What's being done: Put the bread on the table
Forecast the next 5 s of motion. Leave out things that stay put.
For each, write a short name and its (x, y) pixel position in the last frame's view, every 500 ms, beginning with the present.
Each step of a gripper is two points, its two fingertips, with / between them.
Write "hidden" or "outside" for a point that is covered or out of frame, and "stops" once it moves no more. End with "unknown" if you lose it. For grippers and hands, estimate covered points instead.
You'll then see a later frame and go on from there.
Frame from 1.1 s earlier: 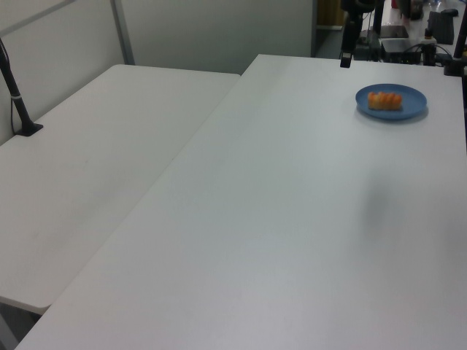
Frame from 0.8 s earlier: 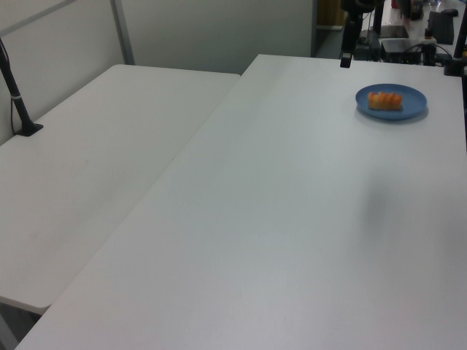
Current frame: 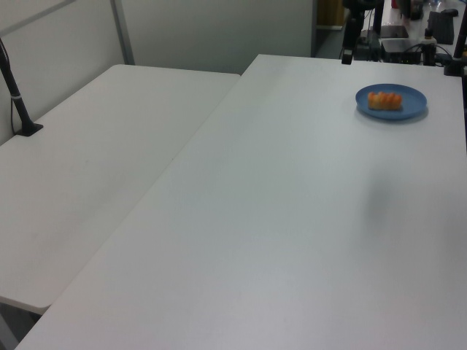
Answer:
orange bread loaf: (385, 101) (385, 101) (385, 101) (385, 101) (385, 101) (385, 101) (385, 101) (372, 86) (348, 65) (305, 66) (294, 83)
gripper: (351, 51)/(346, 64) (367, 31)/(368, 43) (391, 32)/(390, 44) (392, 60)/(390, 73) (388, 82)/(386, 95) (387, 91)/(386, 105) (387, 100)/(386, 107) (380, 88)/(379, 95) (350, 68)/(348, 73) (307, 68)/(304, 74) (297, 86)/(293, 92)

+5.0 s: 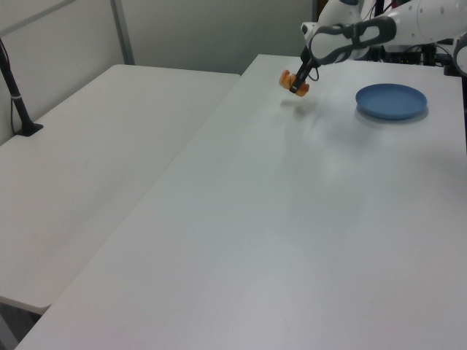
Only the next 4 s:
orange bread loaf: (294, 83) (293, 92) (288, 97) stops
gripper: (297, 85)/(293, 91) (295, 93)/(292, 100) (295, 90)/(288, 103) (296, 83)/(287, 97) (310, 49)/(299, 59) (351, 22)/(338, 24) (366, 28)/(351, 33) (366, 59)/(357, 72) (353, 62)/(349, 76)

